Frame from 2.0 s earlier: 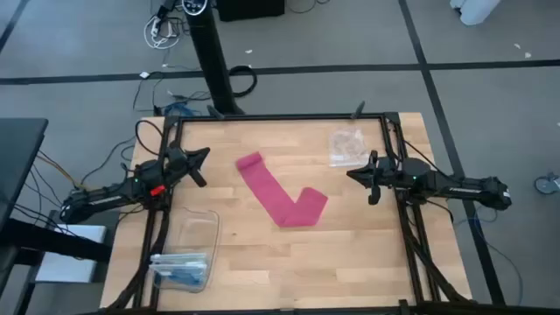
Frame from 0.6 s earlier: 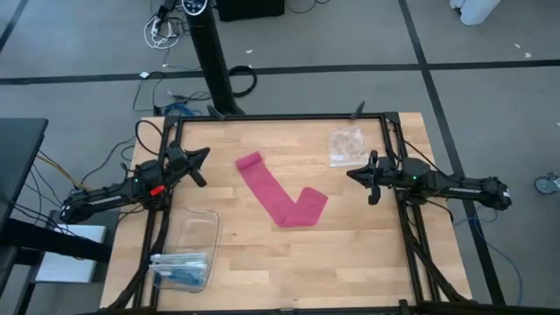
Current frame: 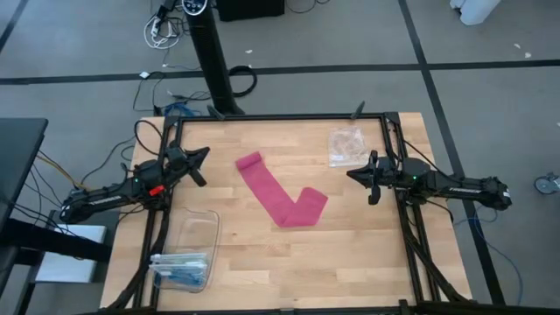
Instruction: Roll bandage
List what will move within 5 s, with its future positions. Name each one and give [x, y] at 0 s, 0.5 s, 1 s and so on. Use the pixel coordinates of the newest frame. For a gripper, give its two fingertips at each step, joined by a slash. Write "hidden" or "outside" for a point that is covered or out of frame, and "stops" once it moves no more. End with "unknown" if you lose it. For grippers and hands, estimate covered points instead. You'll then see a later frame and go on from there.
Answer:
pink bandage: [281, 195] [281, 195] [281, 195] [281, 195] [281, 195] [281, 195] [281, 195] [281, 200] [280, 205] [280, 210] [280, 213]
robot's left gripper: [210, 148]/[210, 149] [212, 156]/[212, 156] [241, 164]/[241, 165] [280, 181]/[280, 182] [302, 185]/[303, 191] [307, 187]/[307, 192] [306, 190]/[306, 191] [315, 202]/[315, 203] [312, 237]/[312, 237] [301, 261]/[301, 263] [303, 266]/[305, 274]

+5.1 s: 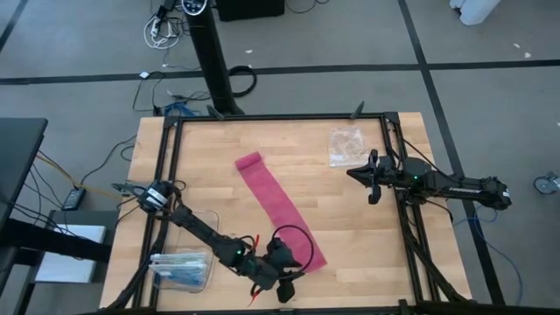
robot's left gripper: [302, 265]/[305, 273] [307, 258]/[309, 262] [312, 267]/[312, 270] [309, 271]/[310, 274] [310, 271]/[311, 275] [311, 272]/[311, 275] [316, 278]/[316, 282] [306, 269]/[307, 272] [308, 270]/[308, 271] [307, 271]/[307, 272] [307, 278]/[307, 279]
robot's right gripper: [347, 173]/[347, 172] [347, 173]/[347, 171] [347, 172]/[347, 171] [348, 171]/[348, 169] [351, 198]/[351, 198] [339, 218]/[339, 218] [324, 237]/[324, 237] [312, 252]/[312, 252] stops

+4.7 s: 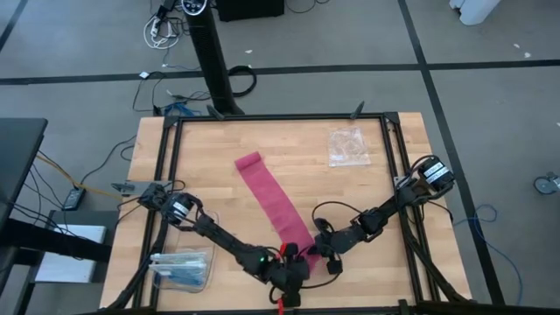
robot's left gripper: [306, 275]/[306, 276] [307, 280]/[307, 280] [306, 271]/[306, 273] [307, 272]/[307, 279] [314, 279]/[314, 287] [306, 264]/[306, 265] [309, 271]/[309, 272] [308, 280]/[308, 280] [308, 275]/[308, 277] [307, 269]/[307, 277] [306, 270]/[306, 276]

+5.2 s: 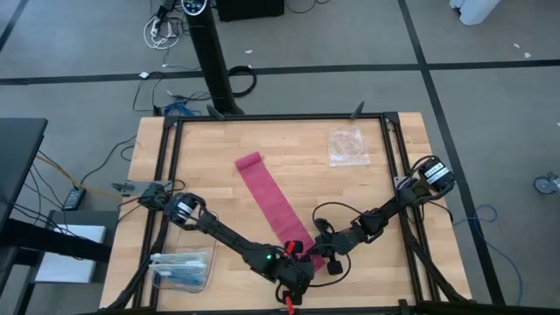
robot's left gripper: [306, 272]/[306, 275] [308, 270]/[308, 274] [302, 278]/[303, 282] [305, 305]/[305, 306] [308, 313]/[308, 313] [286, 257]/[286, 258] [265, 192]/[265, 193] [243, 180]/[243, 180] [252, 183]/[252, 183] [240, 175]/[242, 175] [231, 170]/[233, 170]
robot's right gripper: [310, 253]/[310, 253] [310, 254]/[310, 254] [309, 255]/[309, 255] [311, 260]/[310, 260] [311, 261]/[311, 261] [311, 271]/[311, 270] [288, 259]/[287, 257] [290, 210]/[290, 210] [292, 204]/[292, 204] stops

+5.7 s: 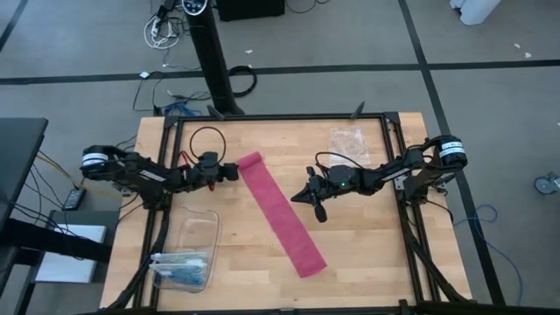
robot's left gripper: [235, 167]/[240, 167] [237, 166]/[241, 166] [237, 168]/[241, 168] [237, 169]/[241, 169] [237, 169]/[242, 169] [239, 166]/[244, 166] [240, 165]/[245, 166] [244, 164]/[246, 164] [249, 160]/[249, 160] [253, 163]/[253, 163] [255, 166]/[255, 166]
robot's right gripper: [291, 200]/[291, 200] [290, 193]/[290, 193] [272, 168]/[272, 168] [264, 157]/[264, 157] [265, 152]/[265, 152] [265, 154]/[265, 154] [264, 156]/[264, 156] [260, 162]/[260, 162] [267, 183]/[267, 183] [308, 244]/[308, 244] [315, 267]/[313, 261]

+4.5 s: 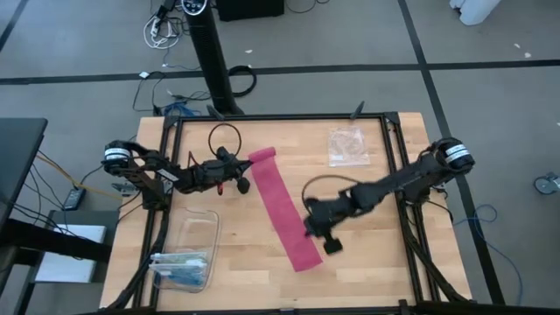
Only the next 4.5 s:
pink bandage: [283, 209] [284, 212] [284, 212] [280, 206] [274, 183] [275, 149] [278, 134] [284, 142] [284, 157] [278, 175]
robot's left gripper: [253, 162]/[253, 163] [254, 166]/[255, 166] [255, 166]/[255, 167] [255, 168]/[255, 168] [257, 176]/[258, 177] [259, 183]/[259, 184] [261, 191]/[262, 192] [274, 206]/[274, 206] [270, 201]/[271, 202] [268, 197]/[268, 197]
robot's right gripper: [306, 238]/[306, 238] [315, 267]/[313, 262] [315, 269]/[313, 264] [310, 259]/[310, 259] [291, 179]/[291, 179] [285, 102]/[285, 102] [284, 75]/[284, 75] [286, 75]/[286, 75] [285, 103]/[285, 103] [283, 110]/[286, 101]

